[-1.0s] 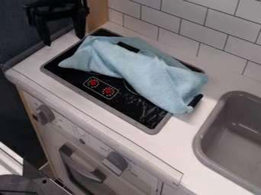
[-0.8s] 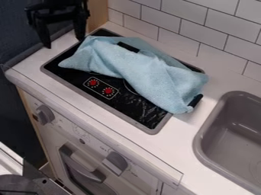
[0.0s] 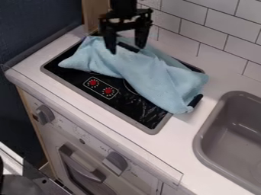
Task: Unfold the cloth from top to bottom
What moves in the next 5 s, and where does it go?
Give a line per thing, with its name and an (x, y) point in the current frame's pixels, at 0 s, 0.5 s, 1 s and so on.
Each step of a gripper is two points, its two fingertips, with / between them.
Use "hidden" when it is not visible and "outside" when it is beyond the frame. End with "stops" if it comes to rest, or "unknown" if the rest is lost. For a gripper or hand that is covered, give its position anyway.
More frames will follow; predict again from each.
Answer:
light blue cloth: (139, 69) (139, 69) (139, 69) (139, 69) (138, 70) (133, 72) (125, 75) (118, 85) (115, 87) (113, 85) (112, 84)
black robot gripper: (113, 54)/(141, 48) (126, 59)/(151, 52) (138, 65)/(163, 59) (141, 66)/(158, 61) (145, 68)/(154, 64) (135, 69)/(142, 65) (116, 69)/(124, 64) (103, 99)/(110, 93) (103, 113)/(109, 104) (91, 95)/(113, 84) (86, 73)/(119, 63)

